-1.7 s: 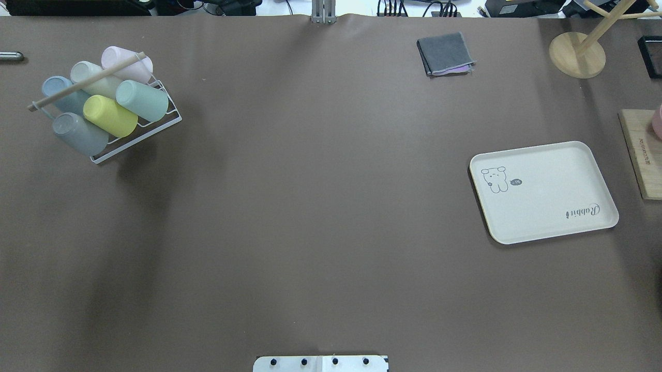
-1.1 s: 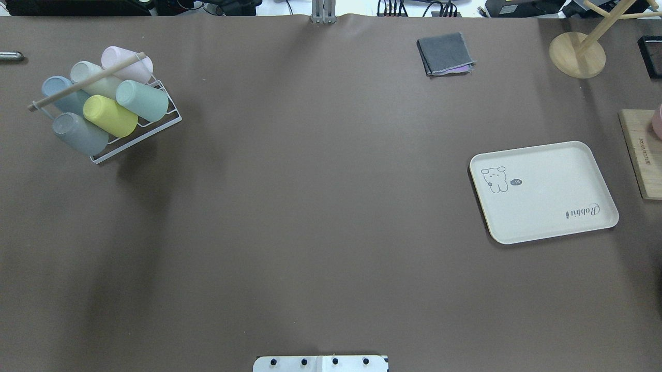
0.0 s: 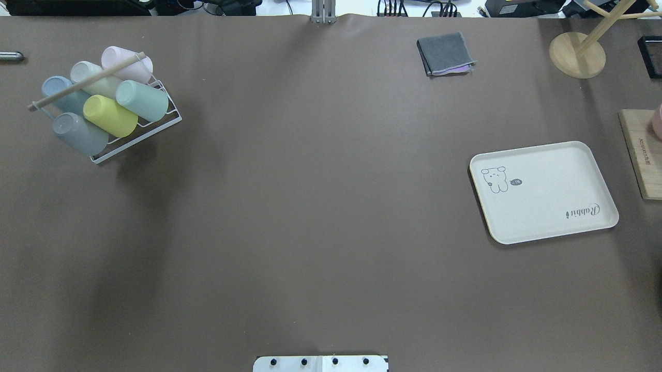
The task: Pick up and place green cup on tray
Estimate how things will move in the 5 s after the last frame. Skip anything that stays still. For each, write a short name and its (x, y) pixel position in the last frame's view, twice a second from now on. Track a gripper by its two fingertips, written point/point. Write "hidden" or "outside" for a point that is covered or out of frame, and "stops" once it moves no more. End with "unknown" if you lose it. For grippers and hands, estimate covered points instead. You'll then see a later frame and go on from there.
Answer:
robot's left gripper: outside outside outside outside (9, 72)/(40, 101) (66, 65)/(94, 100) (83, 50)/(111, 88) (91, 44)/(118, 86) (97, 44)/(120, 90) (99, 34)/(110, 82) (128, 51)/(118, 93)
robot's right gripper: outside outside outside outside (610, 161)/(648, 161) (594, 168)/(632, 172) (587, 177)/(619, 181) (588, 181)/(614, 184) (592, 186)/(615, 187) (596, 191)/(617, 191) (598, 192)/(615, 193)

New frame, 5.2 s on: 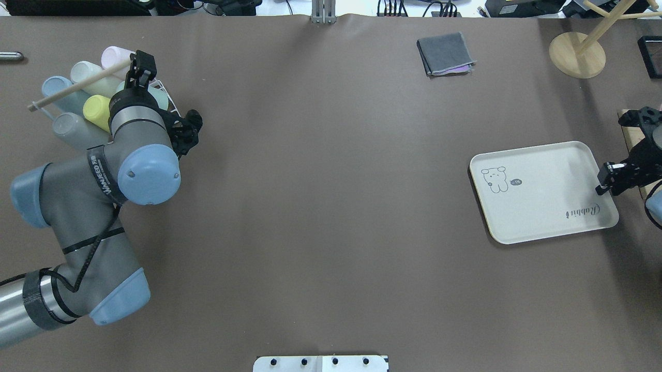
white rabbit-print tray: (543, 192) (538, 182) (519, 174) (438, 175) (377, 191) (337, 202) (318, 205) (312, 203) (309, 208) (307, 213) (307, 213)
robot's left gripper: (135, 58)/(118, 96) (140, 74)/(115, 106) (147, 86)/(120, 115) (157, 90)/(129, 117) (158, 87)/(132, 113) (153, 85)/(127, 111) (155, 88)/(128, 113) (157, 88)/(130, 112) (157, 88)/(132, 111) (153, 88)/(134, 105) (152, 84)/(132, 102)
robot's right gripper: (598, 192)/(613, 192) (597, 191)/(601, 191) (587, 177)/(588, 177) (511, 173)/(512, 173) (435, 191)/(437, 191) (403, 203)/(406, 203) (383, 208)/(385, 208) (379, 210)/(381, 210) (375, 216)/(377, 216) (375, 209)/(391, 211) (434, 166)/(468, 171)

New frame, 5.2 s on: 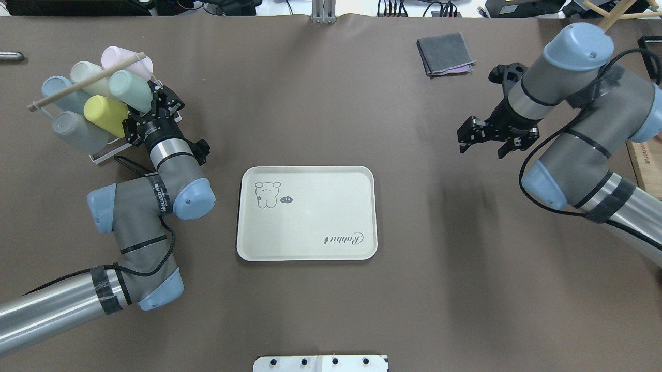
green cup: (131, 91) (121, 84) (112, 67) (119, 59) (157, 74) (202, 108) (260, 154) (304, 182) (326, 190) (318, 192) (313, 195)
robot's left gripper: (150, 84)/(130, 101) (141, 80)/(118, 95) (135, 63)/(109, 79) (146, 54)/(123, 73) (176, 63)/(163, 84) (215, 93)/(212, 117) (263, 138)/(268, 168) (309, 166)/(318, 198) (329, 176)/(339, 203) (317, 179)/(326, 204) (314, 183)/(323, 206)
robot's right gripper: (464, 150)/(499, 154) (570, 117)/(609, 116) outside outside outside outside outside outside outside outside outside

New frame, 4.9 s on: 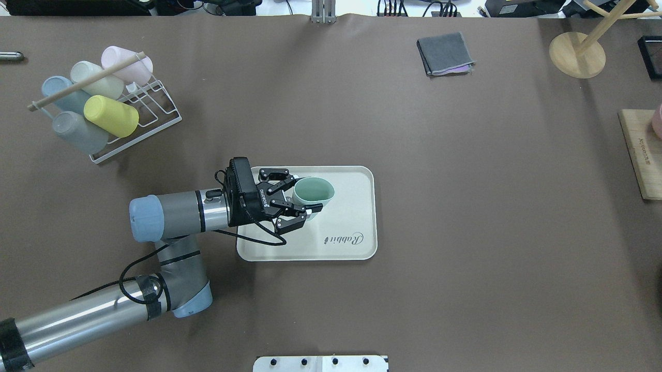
green cup: (312, 194) (316, 197) (318, 198) (314, 196) (308, 196) (294, 199) stops
robot's left gripper: (313, 182)/(322, 206) (319, 187)/(328, 210) (318, 186)/(328, 209) (316, 184)/(327, 207) (304, 180)/(318, 210) (295, 180)/(309, 213) (296, 179)/(312, 213) (307, 173)/(326, 206) (300, 148)/(324, 180) (265, 108)/(294, 138) (223, 81)/(257, 112)

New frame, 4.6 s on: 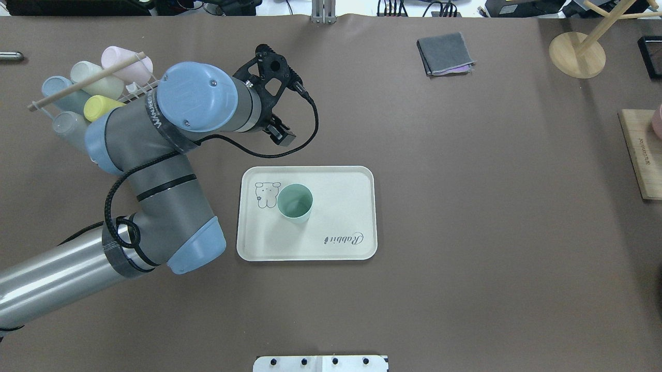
robot's left gripper: (253, 99)/(284, 130) (220, 83)/(254, 113) (184, 77)/(216, 106) (88, 50)/(123, 73) outside/(1, 71) outside outside outside outside outside outside

